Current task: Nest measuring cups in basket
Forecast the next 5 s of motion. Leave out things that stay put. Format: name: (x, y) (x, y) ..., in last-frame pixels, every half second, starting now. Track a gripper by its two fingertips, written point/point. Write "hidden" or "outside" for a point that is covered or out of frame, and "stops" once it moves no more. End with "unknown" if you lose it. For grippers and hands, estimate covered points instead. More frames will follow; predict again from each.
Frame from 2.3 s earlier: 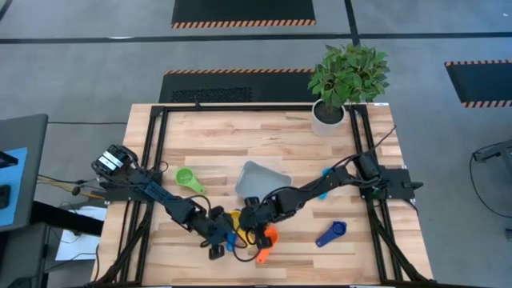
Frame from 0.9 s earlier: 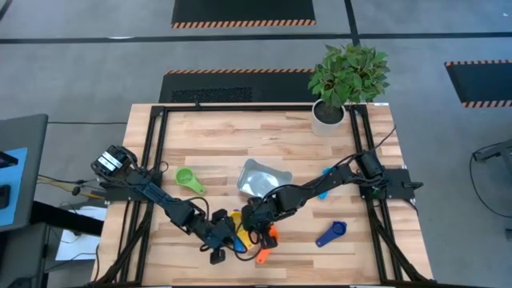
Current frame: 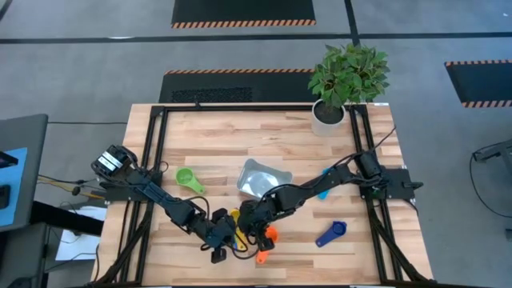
green measuring cup: (189, 179) (189, 179) (189, 179) (189, 179) (189, 179) hidden (200, 170) (207, 164) (207, 163) (206, 164) (202, 171)
robot's left gripper: (236, 242)/(236, 242) (227, 237)/(227, 237) (204, 183)/(204, 184) (178, 178)/(187, 181) (176, 176)/(184, 179) (179, 178)/(184, 180) (188, 165)/(193, 169) (188, 154)/(193, 157) (198, 153)/(202, 157) (192, 157)/(196, 159) (197, 161)/(198, 161)
robot's right gripper: (247, 237)/(247, 237) (247, 232)/(247, 231) (259, 208)/(259, 207) (276, 199)/(276, 195) stops

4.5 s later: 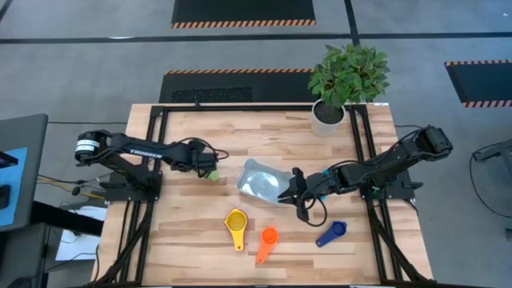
green measuring cup: (206, 164) (202, 171) (230, 190) (237, 219) (237, 225) stops
robot's left gripper: (192, 157)/(196, 159) (197, 161)/(198, 161) (225, 176)/(225, 176) (230, 209)/(230, 209) (228, 215)/(228, 215) (228, 217)/(228, 217) (225, 213)/(231, 216) (229, 189)/(235, 194) (241, 179)/(245, 183) (243, 174)/(245, 177) (235, 166)/(235, 166)
robot's right gripper: (279, 202)/(278, 198) (278, 202)/(278, 197) (280, 194)/(281, 190) (280, 194)/(281, 189) (281, 194)/(281, 190) (282, 195)/(282, 191) (282, 195)/(282, 191) (284, 196)/(284, 191) (289, 212)/(288, 206) (286, 203)/(286, 199) (307, 189)/(308, 186)

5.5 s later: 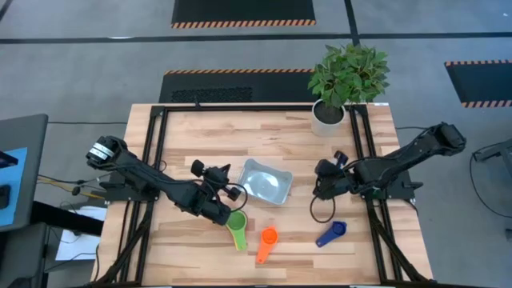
turquoise measuring cup: hidden (328, 182) (327, 181) (325, 184) (313, 194) (283, 207) (252, 221) (239, 225) stops
robot's left gripper: (230, 165)/(230, 165) (228, 165)/(228, 165) (230, 169)/(230, 169) (230, 168)/(230, 168) (226, 166)/(226, 166) (219, 163)/(219, 163) (215, 160)/(215, 160) (215, 162)/(215, 162) stops
robot's right gripper: (315, 173)/(316, 170) (321, 175)/(323, 172) (331, 171)/(338, 166) (334, 175)/(337, 173) (316, 179)/(316, 179) (267, 193)/(267, 192) (243, 211)/(243, 210) (239, 211)/(240, 209) (238, 214)/(239, 212) (237, 218)/(240, 211) (250, 224)/(250, 212)

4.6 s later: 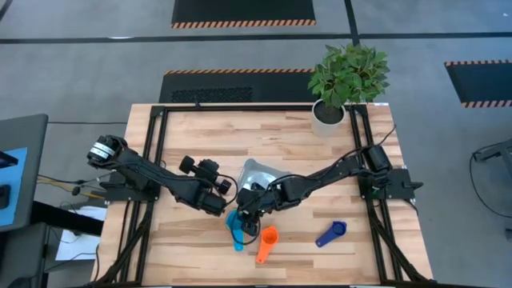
orange measuring cup: (267, 243) (267, 243) (267, 243) (267, 243) (267, 243) (267, 243) (264, 240) (260, 237) (242, 226) (239, 228) (238, 228)
robot's left gripper: (215, 163)/(215, 163) (218, 166)/(218, 166) (219, 165)/(219, 165) (218, 164)/(218, 164) (220, 162)/(220, 162) (221, 161)/(221, 161) (221, 161)/(221, 161) (219, 163)/(219, 163) (201, 159)/(201, 159) stops
robot's right gripper: (237, 219)/(240, 210) (255, 223)/(255, 210) (293, 214)/(294, 203) (336, 230)/(338, 220) (309, 227)/(310, 217) (272, 227)/(270, 219) (268, 236)/(266, 229) (259, 221)/(258, 220) (239, 212)/(239, 212) (235, 213)/(235, 213) (235, 216)/(235, 216)

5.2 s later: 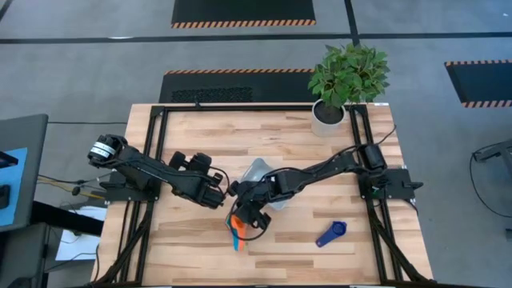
robot's left gripper: (202, 158)/(202, 158) (203, 158)/(203, 158) (202, 159)/(202, 159) (207, 206)/(207, 206) (230, 238)/(230, 238) (234, 245)/(234, 245) (236, 244)/(236, 244) (230, 230)/(230, 230) (239, 208)/(239, 208) (277, 203)/(279, 208) (310, 203)/(312, 209)
robot's right gripper: (235, 215)/(235, 215) (236, 215)/(232, 208) (247, 211)/(243, 202) (261, 215)/(261, 211) (257, 225)/(256, 223) (254, 231)/(254, 230) (247, 232)/(247, 231) (251, 222)/(251, 221) (274, 203)/(273, 202) (295, 214)/(295, 213) (328, 224)/(328, 223)

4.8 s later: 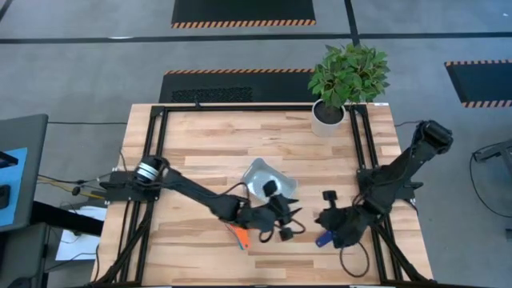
navy measuring cup: (332, 233) (332, 233) (323, 234) (315, 236) (306, 238) (292, 238) (292, 238) (291, 239) (290, 242) (285, 244) hidden
robot's left gripper: (297, 202)/(300, 208) (322, 204)/(324, 210) (326, 205)/(327, 211) (324, 204)/(326, 210) (324, 200)/(326, 206) (313, 201)/(315, 207) (296, 213)/(300, 218) (280, 227)/(284, 231) (276, 229)/(280, 234) (278, 229)/(279, 231) (281, 226)/(281, 226)
robot's right gripper: (315, 223)/(315, 222) (340, 221)/(340, 220) (354, 224)/(354, 217) (356, 230)/(356, 225) (333, 221)/(333, 217) (341, 218)/(342, 213) (340, 218)/(340, 213) stops

